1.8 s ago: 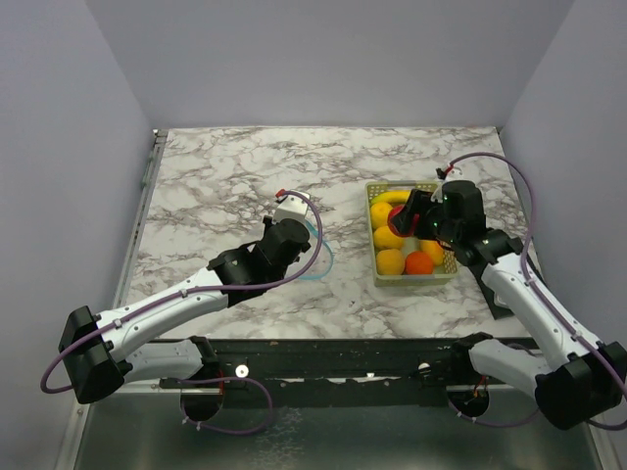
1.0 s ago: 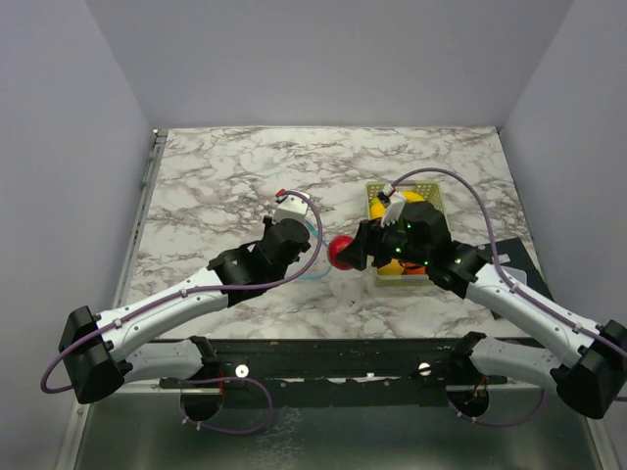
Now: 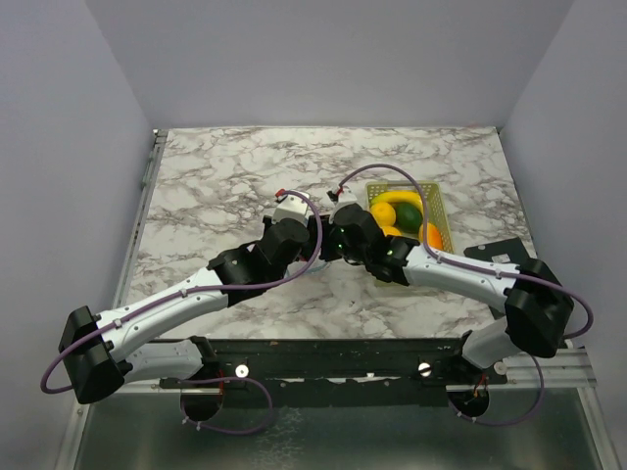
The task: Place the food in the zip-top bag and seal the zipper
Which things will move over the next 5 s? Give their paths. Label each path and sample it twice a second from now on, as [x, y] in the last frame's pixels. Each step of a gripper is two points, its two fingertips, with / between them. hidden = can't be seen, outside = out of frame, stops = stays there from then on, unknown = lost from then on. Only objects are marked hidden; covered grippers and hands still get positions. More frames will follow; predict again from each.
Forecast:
round golden-yellow fruit: hidden hidden [390, 262] [390, 262] [390, 262] [390, 263] [391, 263] [391, 263] [390, 251] [380, 242] [356, 246]
orange: hidden hidden hidden hidden [418, 264] [419, 265] [419, 265] [419, 265] [411, 265] [402, 265] [397, 266]
robot's right gripper: [297, 247]/[317, 243] [289, 243]/[317, 240] [300, 238]/[327, 235] [339, 242]/[369, 239] [376, 247]/[406, 245] [386, 247]/[412, 246] [380, 256]/[407, 254] [380, 260]/[405, 258] [386, 253]/[411, 252] [376, 239]/[399, 239] [339, 243]/[360, 242]

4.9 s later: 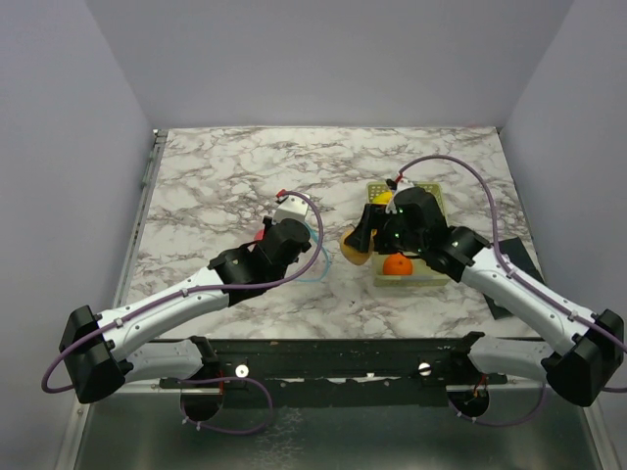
round golden-yellow fruit: [356, 246] hidden hidden hidden [287, 258] stops
orange: [397, 266] hidden hidden hidden hidden [395, 265] [397, 265] [398, 265] [398, 265] [398, 258] [370, 255]
robot's right gripper: [348, 241]/[369, 241] [307, 254]/[327, 253] [286, 247]/[308, 247] [283, 249]/[310, 249] [308, 242]/[336, 242] [352, 248]/[384, 248] [383, 248]/[415, 251] [386, 253]/[419, 257] [388, 260]/[416, 264] [392, 254]/[415, 258] [371, 238]/[392, 242]

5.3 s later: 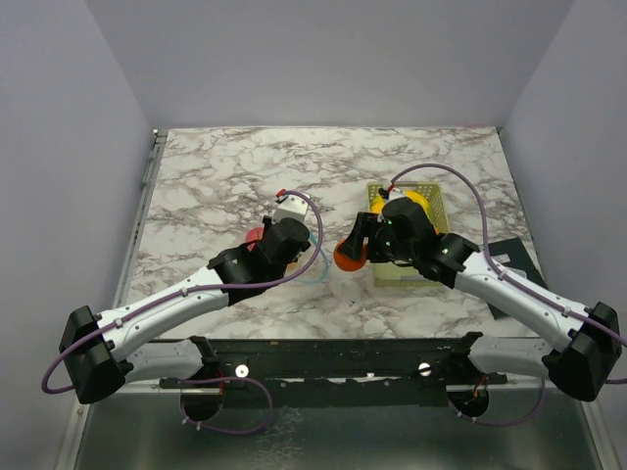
red apple: [256, 238] [256, 238] [255, 238] [254, 239] [254, 239] [254, 239] [254, 239] [254, 239] hidden [338, 267] [346, 268]
round golden-yellow fruit: [287, 258] [287, 258] hidden hidden hidden hidden hidden hidden [285, 246] [321, 275] [336, 288]
orange: [350, 255] [318, 257] [304, 261] [304, 264] [304, 265] [304, 265] [304, 265] [304, 264] [311, 248] [314, 255] [324, 258]
clear zip-top bag with blue zipper: [287, 251] [287, 251] [287, 251] [287, 251] [287, 251] [287, 251] [287, 251] [287, 250] [300, 243] [319, 252] [329, 257]
robot's left gripper: [287, 232]/[287, 232] [287, 233]/[288, 233] [288, 233]/[288, 233] [288, 233]/[288, 233] [288, 233]/[288, 233] [288, 233]/[288, 233] [288, 233]/[288, 233] [288, 233]/[288, 233] [280, 226]/[280, 226] [286, 243]/[286, 243] [296, 262]/[296, 262]
robot's right gripper: [343, 248]/[363, 248] [306, 251]/[326, 250] [294, 254]/[314, 254] [292, 251]/[320, 252] [316, 258]/[337, 260] [325, 271]/[338, 274] [323, 273]/[331, 275] [323, 269]/[323, 269] [329, 247]/[329, 247] [336, 230]/[336, 230] [339, 252]/[339, 252]

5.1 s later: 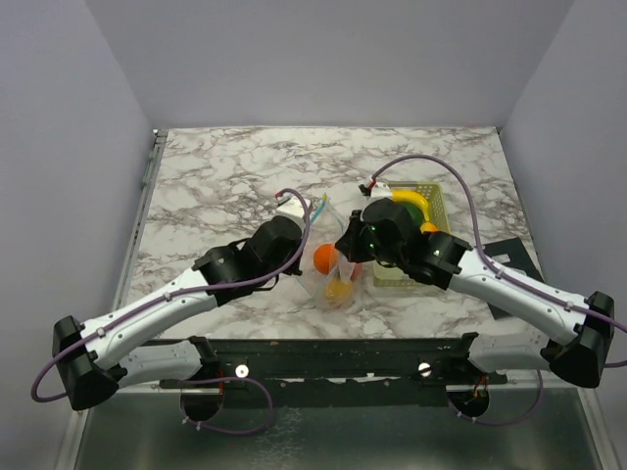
red apple: [349, 268] [325, 256] [310, 245] [324, 246] [307, 246] hidden hidden hidden [259, 244] stops
round golden-yellow fruit: [338, 290] [323, 280] [311, 271] [326, 272] [310, 268] [279, 268] [278, 272] [276, 276] stops
orange: [327, 258] [322, 251] [319, 244] [332, 248] [320, 248] [298, 243] [296, 247] [294, 251] stops
clear zip-top bag with blue zipper: [330, 258] [323, 247] [317, 238] [323, 256] [315, 240] [299, 240] [298, 244] [298, 248] stops
robot's left gripper: [302, 252]/[302, 252] [303, 258]/[303, 258] [305, 229]/[305, 229] [310, 244]/[310, 244] [297, 227]/[298, 228] [284, 218]/[284, 218] [291, 227]/[291, 227] [292, 235]/[292, 236] stops
robot's right gripper: [338, 244]/[338, 244] [334, 253]/[334, 253] [335, 228]/[335, 228] [335, 242]/[335, 242] [335, 232]/[335, 232] [333, 230]/[333, 230] [333, 239]/[333, 239] [332, 229]/[350, 227] [365, 222]/[391, 220] [391, 227]/[419, 227] [382, 235]/[411, 234]

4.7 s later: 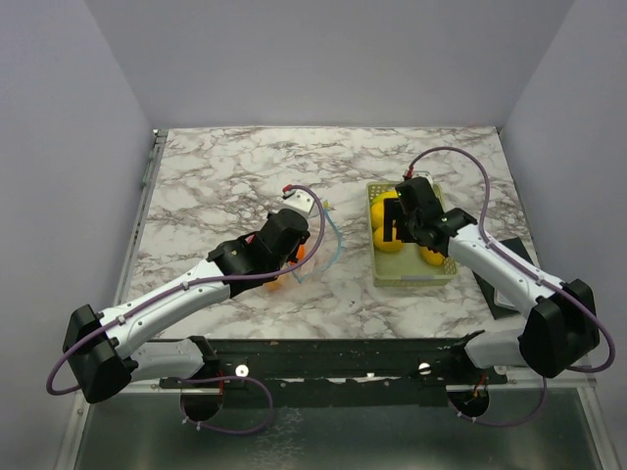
yellow lemon: [388, 239] [388, 239] [390, 242] [392, 245] [398, 244] [386, 240] [358, 242] [328, 243] [316, 249] [312, 261] [312, 261]
robot's right gripper: [389, 232]/[417, 232] [378, 234]/[407, 233] [374, 233]/[402, 231] [380, 236]/[401, 235] [391, 235]/[411, 235] [381, 226]/[400, 227] [347, 234]/[364, 233] [319, 229]/[336, 229] [308, 228]/[326, 229] [321, 212]/[346, 213] [369, 213]/[398, 214]

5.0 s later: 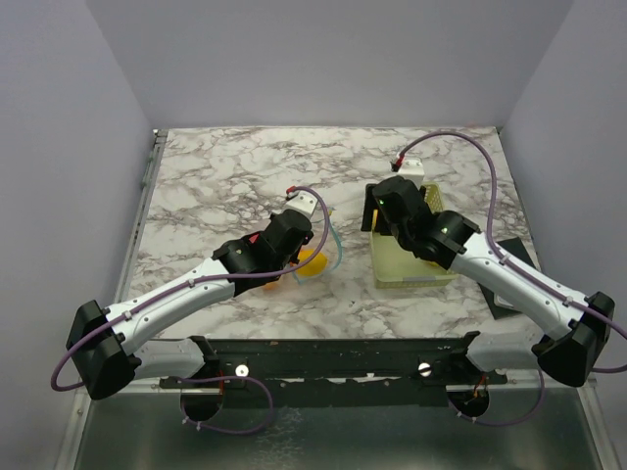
yellow-orange mango: [431, 247] [431, 247] [430, 246] [430, 245] [422, 239] [403, 224] [361, 238] [331, 253] [315, 254] [310, 249] [310, 247]
robot's right gripper: [368, 213]/[397, 214] [408, 230]/[435, 232] [417, 244]/[443, 245] [426, 245]/[440, 245] [427, 238]/[438, 239] [401, 226]/[414, 227] [354, 240]/[364, 239] [325, 261]/[335, 261] [310, 253]/[320, 254] [301, 241]/[323, 245] [320, 239]/[340, 243]

